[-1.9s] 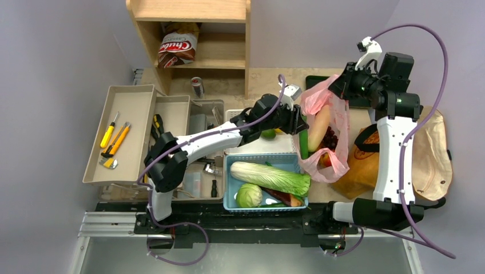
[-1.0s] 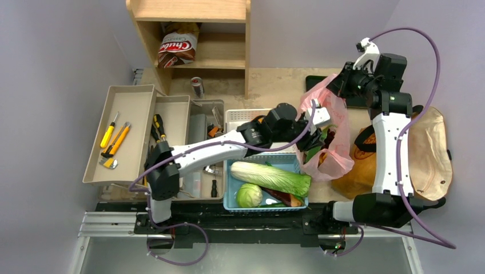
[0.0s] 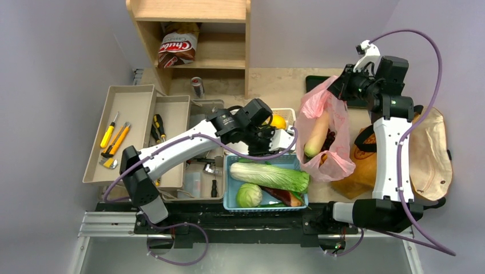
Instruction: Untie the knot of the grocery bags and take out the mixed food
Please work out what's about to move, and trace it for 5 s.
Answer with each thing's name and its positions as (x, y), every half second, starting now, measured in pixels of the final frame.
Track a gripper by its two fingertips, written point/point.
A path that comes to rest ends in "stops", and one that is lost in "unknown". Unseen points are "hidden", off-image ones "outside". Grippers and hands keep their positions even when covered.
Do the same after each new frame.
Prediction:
white radish with leaves: (317, 134) (318, 134) (318, 134) (318, 134) hidden (324, 130) (324, 130) (333, 125) (336, 113) (300, 81) (274, 134)
robot's left gripper: (270, 151)/(269, 157) (275, 146)/(273, 164) (328, 124)/(330, 134) (322, 137)/(324, 140) (316, 137)/(324, 146) (313, 141)/(325, 153) (313, 145)/(323, 153) (326, 123)/(336, 135) (329, 116)/(336, 132) (312, 64)/(325, 81) (266, 156)/(262, 172)
robot's right gripper: (328, 87)/(328, 87) (328, 88)/(328, 88) (328, 88)/(328, 88) (330, 87)/(330, 87) (336, 87)/(336, 87) (338, 89)/(338, 89) (338, 91)/(338, 91) (349, 81)/(349, 81) (355, 79)/(355, 79) (352, 80)/(352, 80) (347, 80)/(347, 80)

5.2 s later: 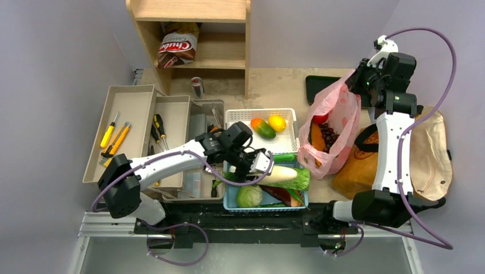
white radish with leaves: (265, 175) (261, 186) stops
red apple: (321, 117) (320, 117) (319, 117) (319, 117) hidden hidden hidden hidden (327, 117) (322, 110) (285, 103)
bunch of dark grapes: (328, 136) (328, 136) (328, 136) (327, 136) (326, 137) (326, 137) (326, 138) (324, 142) (322, 146) hidden (325, 134)
robot's left gripper: (262, 171)/(257, 186) (263, 169)/(255, 192) (266, 168)/(258, 191) (288, 120)/(287, 139) (335, 140)/(335, 142) (321, 107)/(326, 126) (324, 105)/(326, 125) (326, 108)/(326, 120) (328, 117)/(328, 129) (328, 104)/(332, 118) (282, 93)/(291, 107)
robot's right gripper: (347, 81)/(347, 81) (346, 81)/(346, 81) (345, 82)/(345, 82) (338, 84)/(338, 84) (342, 83)/(342, 83) (338, 87)/(338, 87) (333, 93)/(333, 93) (333, 92)/(333, 92) (344, 81)/(344, 81) (350, 73)/(350, 73) (352, 73)/(352, 73)

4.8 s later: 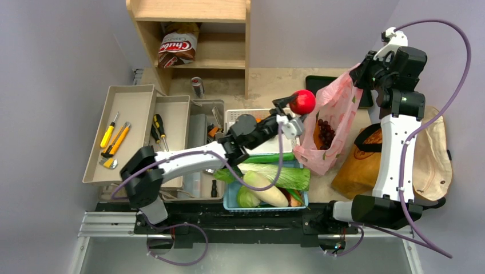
red apple: (302, 102) (256, 112) (244, 139) (248, 141) (248, 142) hidden hidden hidden hidden hidden hidden
bunch of dark grapes: (325, 134) (325, 134) (325, 136) (326, 138) (327, 139) (328, 139) (328, 139) (327, 138) (326, 137) (326, 139) (324, 144)
robot's left gripper: (299, 97)/(307, 111) (251, 110)/(260, 120) (247, 122)/(260, 139) (321, 117)/(323, 124) (319, 126)/(323, 130) (314, 117)/(321, 123) (314, 115)/(323, 122) (316, 115)/(324, 122) (321, 118)/(328, 125) (323, 125)/(323, 125) (325, 125)/(326, 126)
robot's right gripper: (352, 73)/(352, 73) (349, 73)/(349, 73) (340, 79)/(340, 79) (336, 83)/(336, 83) (338, 85)/(338, 85) (337, 87)/(337, 87) (337, 91)/(337, 91) (336, 91)/(336, 91) (335, 89)/(335, 89) (336, 89)/(336, 89) (347, 84)/(347, 84)

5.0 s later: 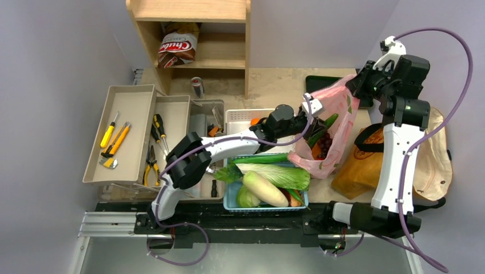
pink plastic bag: (325, 128) (330, 126) (330, 126) (330, 126) (330, 126) (329, 126) (327, 134) (326, 139) (325, 138) (328, 137) (330, 133)
dark green cucumber: (322, 131) (323, 118) (296, 133) (269, 148) (256, 157) (258, 155) (258, 160) stops
robot's left gripper: (325, 124)/(326, 125) (327, 107)/(328, 108) (307, 76)/(308, 78) (276, 135)/(276, 136) (267, 154)/(266, 156) (272, 138)/(271, 153) (332, 140)/(331, 143) (320, 138)/(321, 153) (331, 133)/(333, 153) (333, 142)/(333, 157) (327, 149)/(327, 149)
robot's right gripper: (348, 84)/(348, 84) (360, 81)/(360, 81) (359, 80)/(359, 80) (358, 79)/(358, 79) (357, 79)/(357, 79) (352, 79)/(352, 79) (346, 93)/(346, 93) (342, 107)/(342, 107) (336, 104)/(336, 104) (337, 97)/(337, 97) (342, 95)/(342, 95)

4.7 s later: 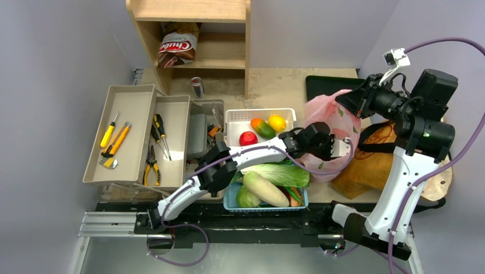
bunch of dark grapes: (328, 145) (327, 144) (333, 139) (335, 123) (311, 109) (284, 125) (261, 137) (257, 133) stops
orange oblong food: hidden (314, 142) (311, 138) (308, 134) (307, 135) (308, 135) (308, 137) (313, 142) (319, 143) (321, 139) (322, 136)
robot's left gripper: (334, 150)/(334, 151) (327, 140)/(327, 140) (327, 127)/(327, 127) (340, 111)/(340, 111) (266, 69)/(267, 70) (252, 122)/(255, 126) (298, 121)/(298, 128) (326, 145)/(326, 149) (313, 133)/(319, 143) (312, 139)/(321, 149) (321, 143)/(321, 143)
robot's right gripper: (337, 98)/(337, 98) (350, 89)/(350, 89) (355, 92)/(355, 92) (354, 93)/(354, 93) (356, 92)/(356, 92) (349, 94)/(349, 94) (344, 101)/(344, 101) (347, 100)/(347, 100) (348, 98)/(348, 98) (342, 92)/(342, 92) (347, 86)/(347, 86)

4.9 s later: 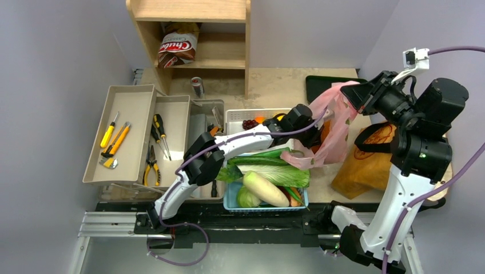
orange oblong food: (322, 135) (324, 141) (326, 144) hidden hidden hidden hidden hidden hidden hidden (317, 151)
red-yellow fruit: hidden hidden hidden hidden hidden hidden (322, 145) (331, 142) hidden hidden (329, 160)
robot's left gripper: (321, 143)/(321, 143) (333, 127)/(333, 127) (334, 131)/(335, 138) (325, 153)/(326, 171) (327, 150)/(329, 164) (343, 153)/(341, 173) (335, 167)/(335, 167) (325, 145)/(325, 145) (328, 144)/(328, 144) (326, 149)/(324, 167) (314, 130)/(316, 149)
robot's right gripper: (344, 87)/(344, 87) (369, 94)/(369, 94) (360, 92)/(360, 92) (359, 81)/(359, 81) (352, 85)/(352, 85) (343, 93)/(343, 93) (343, 91)/(343, 91) (354, 93)/(354, 93) (352, 110)/(362, 109) (338, 117)/(359, 111) (330, 109)/(350, 100)

